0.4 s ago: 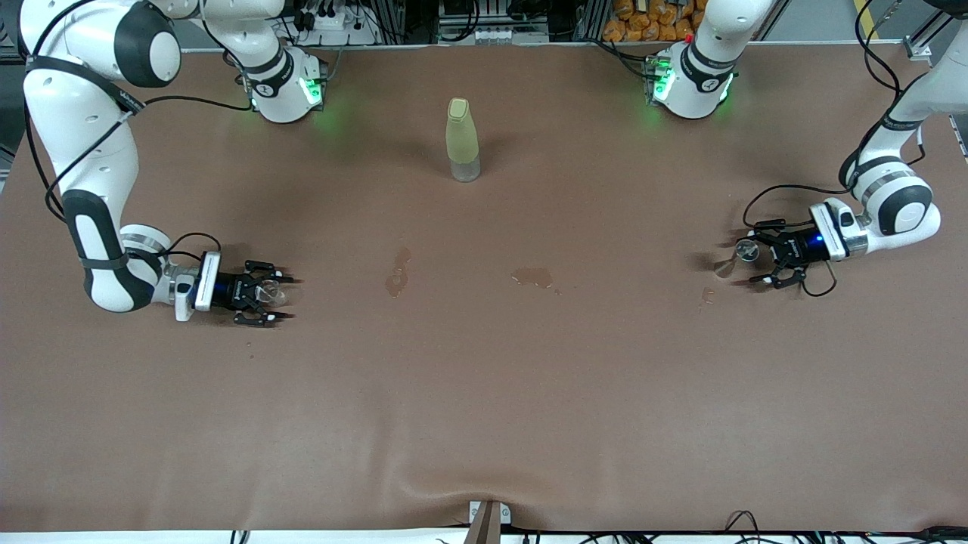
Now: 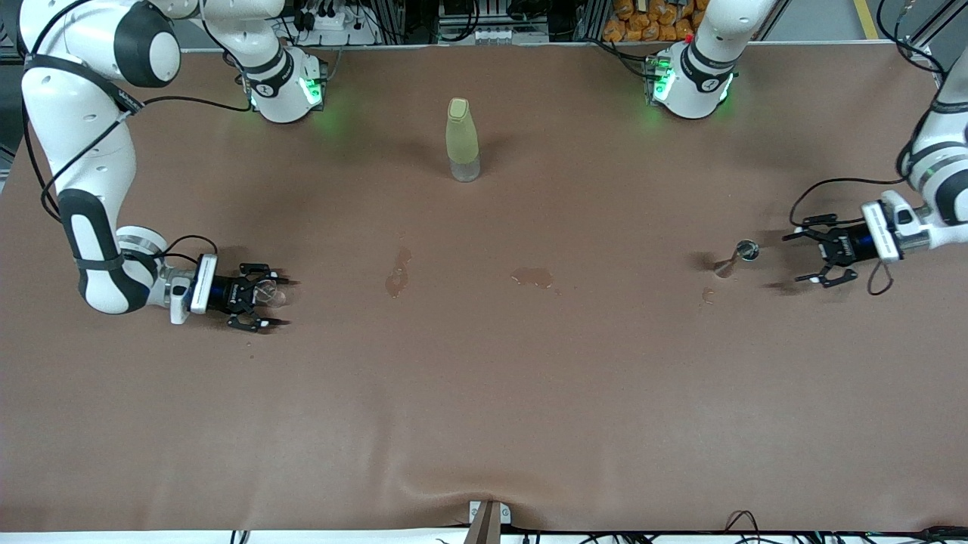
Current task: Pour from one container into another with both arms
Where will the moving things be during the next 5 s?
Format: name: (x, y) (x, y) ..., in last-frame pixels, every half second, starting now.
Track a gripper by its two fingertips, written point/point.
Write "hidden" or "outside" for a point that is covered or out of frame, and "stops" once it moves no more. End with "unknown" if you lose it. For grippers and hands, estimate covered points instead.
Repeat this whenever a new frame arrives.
robot's left gripper: (783, 242)/(796, 279) (842, 242)/(861, 283) (869, 253)/(894, 295) (876, 264)/(909, 290) (860, 276)/(896, 274) (835, 263)/(885, 252) (854, 259)/(908, 246) (856, 259)/(909, 246) (856, 269)/(910, 253) (867, 260)/(922, 245) (848, 269)/(902, 259)
robot's right gripper: (282, 321)/(289, 283) (245, 325)/(255, 287) (190, 311)/(201, 269) (150, 280)/(166, 240) (105, 235)/(133, 206) (71, 202)/(121, 186) (46, 196)/(105, 189) (36, 205)/(99, 200) (26, 205)/(88, 203) stops

